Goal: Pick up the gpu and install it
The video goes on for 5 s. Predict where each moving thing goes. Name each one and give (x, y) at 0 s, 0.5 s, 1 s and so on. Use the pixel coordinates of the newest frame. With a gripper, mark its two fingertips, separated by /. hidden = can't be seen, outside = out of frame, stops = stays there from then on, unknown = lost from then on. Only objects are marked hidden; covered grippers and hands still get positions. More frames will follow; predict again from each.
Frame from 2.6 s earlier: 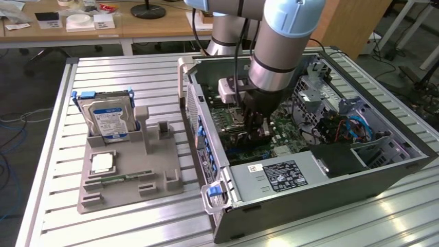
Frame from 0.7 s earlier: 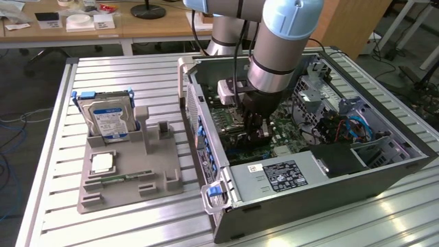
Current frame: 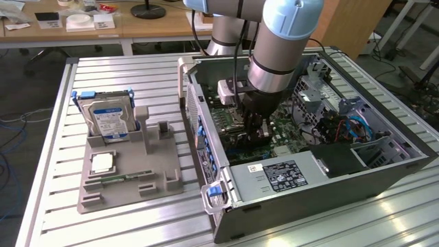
gripper: (245, 136)/(247, 142) (245, 136)/(247, 142) (244, 134)/(248, 143) (244, 131)/(249, 145) (244, 131)/(249, 145) (244, 128)/(250, 142) (246, 123)/(251, 138) (247, 119)/(253, 134) (248, 115)/(254, 130) stops

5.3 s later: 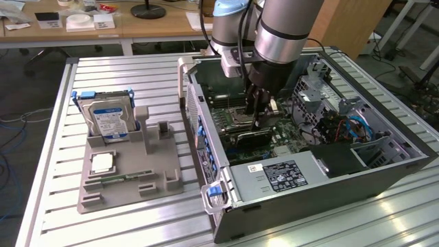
gripper: (248, 114)/(254, 129) (248, 115)/(254, 129) (250, 119)/(252, 125) (251, 121)/(251, 123) (251, 122)/(251, 122) (251, 122)/(251, 122) (250, 121)/(250, 122) (249, 123)/(249, 123) stops

